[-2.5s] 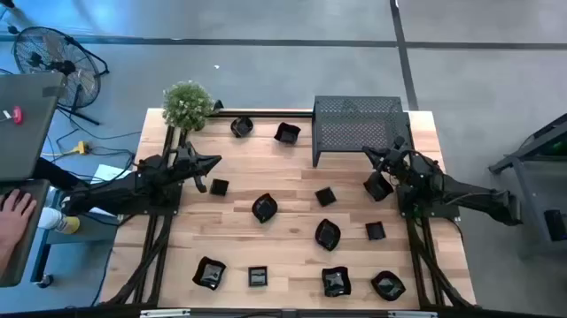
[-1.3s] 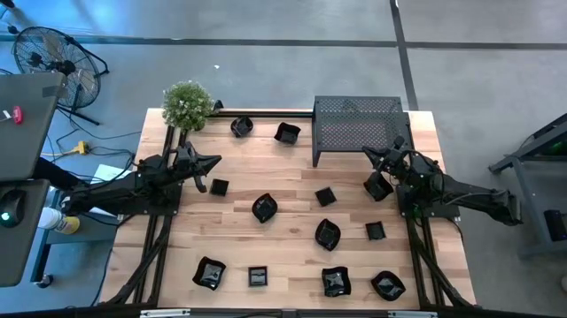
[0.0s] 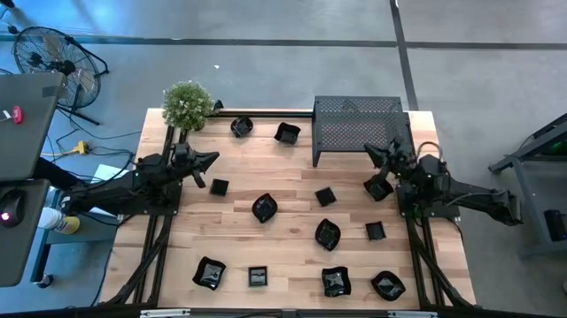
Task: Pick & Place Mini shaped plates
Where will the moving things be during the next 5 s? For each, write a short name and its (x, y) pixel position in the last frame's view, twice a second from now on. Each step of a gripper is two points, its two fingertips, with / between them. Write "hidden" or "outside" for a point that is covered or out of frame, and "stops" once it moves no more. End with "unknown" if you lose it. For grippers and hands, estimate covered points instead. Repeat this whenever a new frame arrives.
black rounded mini plate: (328, 234) (328, 234) (328, 234) (328, 234) (328, 234) (322, 232) (318, 164) (330, 107) (332, 107) stops
robot's right gripper: (364, 145)/(364, 144) (362, 147)/(362, 147) (347, 202)/(347, 202) (341, 229)/(343, 225) (333, 229)/(334, 228) (328, 227)/(328, 227) (328, 155)/(328, 155) (339, 104)/(339, 104) (340, 105)/(340, 105) (342, 98)/(344, 97) (333, 132)/(333, 132)

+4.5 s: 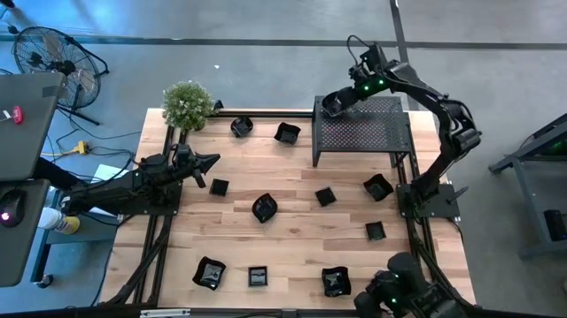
robot's left gripper: (219, 156)/(219, 156) (220, 156)/(220, 156) (224, 161)/(224, 161) (236, 176)/(236, 176) (225, 221)/(225, 222) (212, 256)/(210, 263) (216, 258)/(215, 264) (214, 262)/(214, 262) (211, 255)/(211, 259) (214, 262)/(212, 270) (211, 268)/(211, 268)
robot's right gripper: (342, 98)/(344, 97) (333, 132)/(333, 132) (340, 192)/(340, 192) (340, 194)/(340, 194) (340, 194)/(340, 193) (340, 195)/(340, 195) (341, 193)/(341, 193) (341, 192)/(341, 191) stops

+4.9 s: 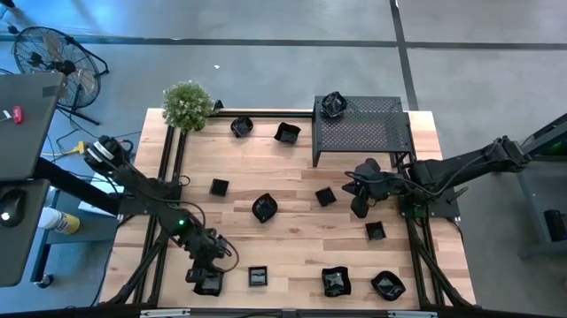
black wavy mini plate: (209, 282) (224, 238) (263, 186) (286, 169) (288, 168) (285, 170) (286, 169) (291, 164) (321, 136) (369, 108) (372, 106)
robot's left gripper: (211, 268)/(211, 269) (217, 231)/(217, 231) (259, 173)/(259, 173) (280, 162)/(280, 162) (276, 163)/(276, 163) (276, 161)/(276, 161) (277, 162)/(277, 162) (274, 152)/(278, 157) (269, 145)/(270, 146) (271, 151)/(271, 151) (271, 152)/(271, 152)
robot's right gripper: (342, 188)/(342, 188) (341, 187)/(341, 187) (338, 187)/(338, 186) (320, 179)/(321, 179) (305, 170)/(310, 167) (296, 167)/(298, 164) (297, 166)/(297, 165) (299, 161)/(299, 161) (343, 126)/(343, 126) (382, 102)/(382, 102) (384, 98)/(384, 98)

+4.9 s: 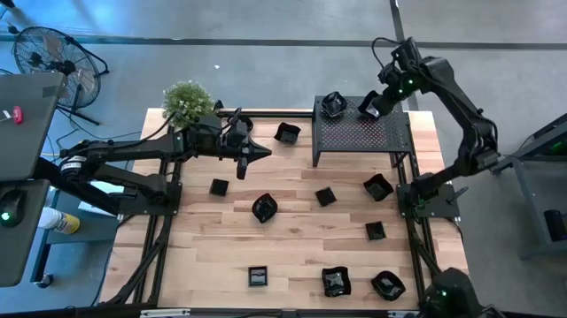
black square mini plate: (325, 197) (325, 197) (325, 197) (325, 197) (325, 197) (325, 197) (325, 197) (325, 198) (323, 192) (338, 164) (354, 139)
black wavy mini plate: (378, 187) (378, 187) (378, 187) (378, 187) hidden hidden (375, 190) (372, 190) (366, 189) stops
robot's right gripper: (383, 99)/(383, 99) (380, 98)/(381, 97) (383, 96)/(386, 94) (364, 126)/(364, 126) (346, 176)/(346, 176) (336, 196)/(339, 195) (329, 193)/(332, 192) (327, 194)/(327, 194) (323, 190)/(323, 190) (343, 157)/(343, 157) (361, 137)/(362, 137)

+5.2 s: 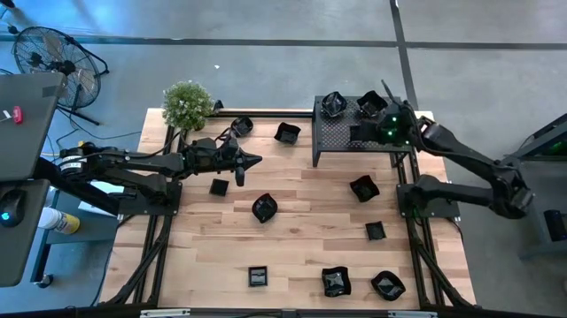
black rounded mini plate: (388, 285) (388, 285) (388, 285) (388, 285) (388, 285) (388, 285) (388, 285) (388, 285) (377, 285) (355, 221) (334, 156)
robot's right gripper: (363, 133)/(363, 133) (357, 131)/(358, 131) (358, 128)/(360, 128) (368, 140)/(369, 140) (362, 184)/(362, 184) (369, 240)/(369, 240) (383, 277)/(381, 270) (382, 278)/(380, 273) (374, 273)/(374, 272) (364, 247)/(364, 247) (340, 158)/(340, 157)

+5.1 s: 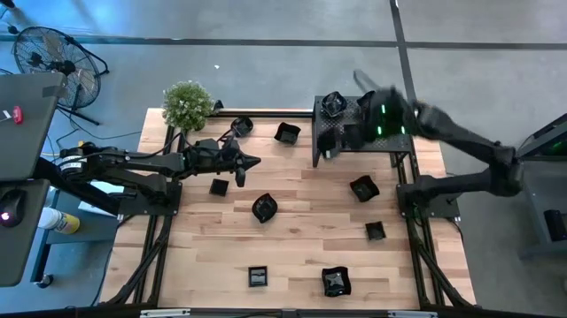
black rounded mini plate: (330, 143) (331, 129) (332, 115) (333, 104) stops
black square mini plate: (258, 276) (258, 276) (258, 276) (258, 276) (258, 276) (258, 276) (258, 276) (258, 276) (261, 270) (278, 235) (295, 200)
robot's left gripper: (261, 160)/(261, 160) (260, 158)/(260, 159) (260, 159)/(260, 159) (258, 161)/(259, 161) (257, 166)/(257, 166) (255, 198)/(255, 198) (256, 246)/(256, 246) (259, 261)/(260, 267) (256, 265)/(256, 268) (256, 268)/(256, 268) (284, 203)/(284, 203)
robot's right gripper: (341, 137)/(341, 137) (344, 92)/(344, 92) (344, 94)/(344, 94) (345, 92)/(347, 92) (345, 150)/(346, 150) (351, 181)/(351, 181) (343, 179)/(344, 179) (343, 179)/(343, 179) (342, 178)/(342, 177) (342, 175)/(342, 175) (343, 171)/(343, 171)

